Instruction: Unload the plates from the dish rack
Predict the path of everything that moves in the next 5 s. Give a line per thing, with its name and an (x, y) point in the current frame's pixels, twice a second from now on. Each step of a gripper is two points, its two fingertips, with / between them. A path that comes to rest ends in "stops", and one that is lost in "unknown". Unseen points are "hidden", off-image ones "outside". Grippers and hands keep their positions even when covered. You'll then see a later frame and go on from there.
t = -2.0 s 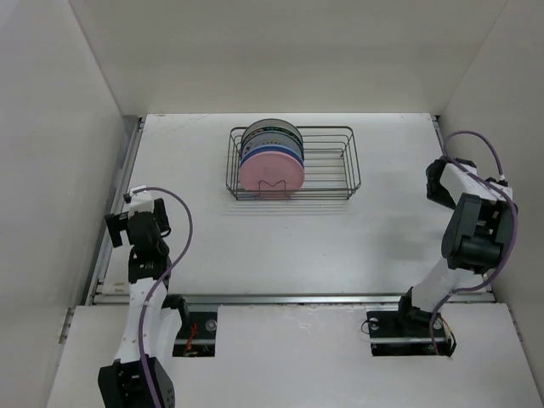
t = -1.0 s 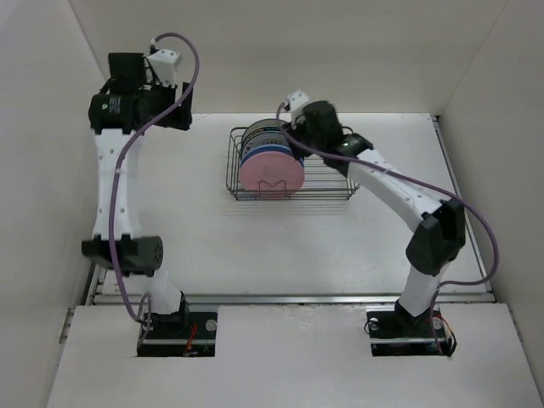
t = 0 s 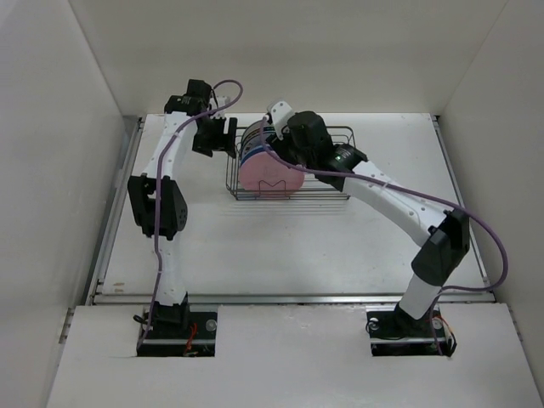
pink plate: (271, 174) (270, 174) (274, 156) (313, 105) (376, 166) (388, 193) stops
blue plate: (271, 168) (270, 168) (268, 168) (268, 169) (268, 169) (268, 169) (270, 167) (279, 161) (281, 142) (286, 154) (360, 120)
robot's left gripper: (213, 155)/(234, 156) (222, 164)/(237, 164) (227, 165)/(228, 165) (225, 167)/(227, 167) (223, 165)/(232, 164) (232, 135)/(249, 141) (250, 157)/(258, 165) (250, 155)/(252, 156) (248, 138)/(250, 139) (257, 152)/(259, 153) (232, 141)/(261, 152)
robot's right gripper: (284, 148)/(297, 137) (285, 159)/(288, 156) (295, 152)/(296, 152) (356, 106)/(357, 106) (406, 195)/(406, 196) (393, 212)/(396, 224) (403, 200)/(412, 219) (395, 182)/(411, 198) (325, 162)/(351, 158) (313, 150)/(314, 150) (370, 137)/(372, 138)

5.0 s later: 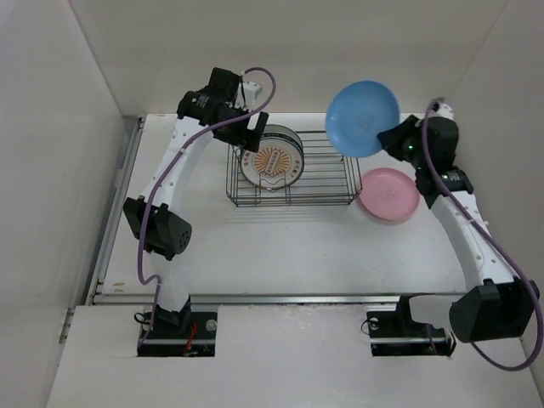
blue plate: (363, 119) (389, 172) (392, 190) stops
orange sunburst plate: (272, 162) (272, 162) (272, 162) (272, 162) (272, 162) (272, 162) (272, 162) (276, 160) (278, 147) (284, 178) (282, 244)
robot's left gripper: (229, 140)/(259, 150) (219, 138)/(248, 149) (227, 142)/(253, 155) (247, 145)/(258, 153) (250, 151)/(259, 157) (244, 139)/(258, 149) (249, 146)/(257, 152) (250, 154)/(252, 156) (246, 136)/(248, 138) (259, 172)/(261, 174) (257, 231)/(259, 232)
robot's right gripper: (379, 134)/(381, 136) (407, 203)/(408, 205) (400, 196)/(414, 219) (401, 191)/(418, 212) (398, 191)/(416, 211) (397, 191)/(416, 211) (398, 192)/(417, 211) (400, 192)/(419, 211) (395, 190)/(416, 207) (395, 189)/(415, 206) (391, 190)/(412, 207)

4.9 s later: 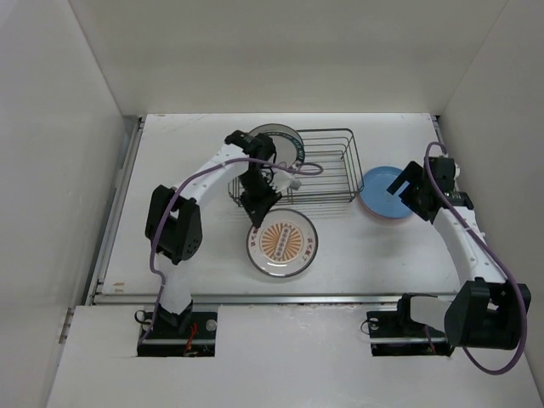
orange sunburst plate: (282, 242) (282, 253) (280, 254) (281, 253) (281, 255) (280, 253) (281, 256) (273, 260) hidden hidden hidden
plate with green lettered rim: (273, 156) (273, 156) (273, 156) (270, 154) (269, 151) (278, 102) (273, 196) (274, 240) (271, 258) stops
white plate with clover outline: (274, 150) (274, 150) (274, 150) (272, 149) (278, 149) (279, 149) (279, 149) (279, 149) (272, 152) (263, 149) (258, 147)
wire dish rack: (295, 167) (295, 167) (295, 167) (293, 167) (293, 171) (293, 171) (293, 171) (293, 171) (289, 172) (284, 168) (280, 165)
robot's left gripper: (258, 226)/(259, 228) (258, 229)/(262, 235) (260, 197)/(267, 207) (208, 171)/(223, 174) (220, 181)/(227, 181) (203, 167)/(223, 168) (228, 163)/(244, 166) (234, 178)/(236, 178) (230, 186)/(232, 185) (226, 187)/(228, 187) (223, 186)/(225, 185)
robot's right gripper: (391, 190)/(412, 207) (376, 189)/(398, 202) (315, 148)/(334, 148) (293, 151)/(300, 149) (296, 150)/(297, 150) (305, 112)/(306, 112) (301, 198)/(301, 197) (301, 245)/(301, 245) (297, 248)/(308, 243) (280, 176)/(301, 167) (271, 148)/(292, 139)

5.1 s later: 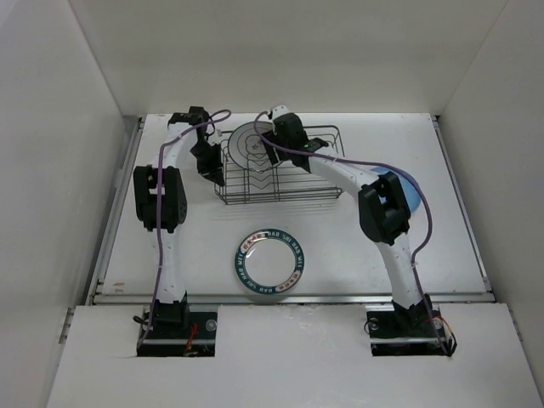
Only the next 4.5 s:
white plate with clover outline: (258, 146) (258, 128) (263, 119) (266, 154) (265, 205) (267, 242) (268, 260) stops
robot's left gripper: (222, 185)/(224, 184) (219, 183)/(220, 182) (219, 183)/(220, 182) (219, 183)/(220, 182) (219, 182)/(220, 182) (213, 182)/(220, 180) (207, 173)/(221, 171) (164, 131)/(196, 127) (155, 141)/(189, 137) (156, 144)/(190, 140)
robot's right gripper: (274, 152)/(293, 143) (287, 129)/(287, 129) (290, 125)/(290, 125) (305, 138)/(305, 138) (298, 239)/(298, 239) (295, 238)/(303, 233) (309, 204)/(334, 197) (518, 194)/(536, 228) (503, 203)/(531, 233) (483, 197)/(513, 224)

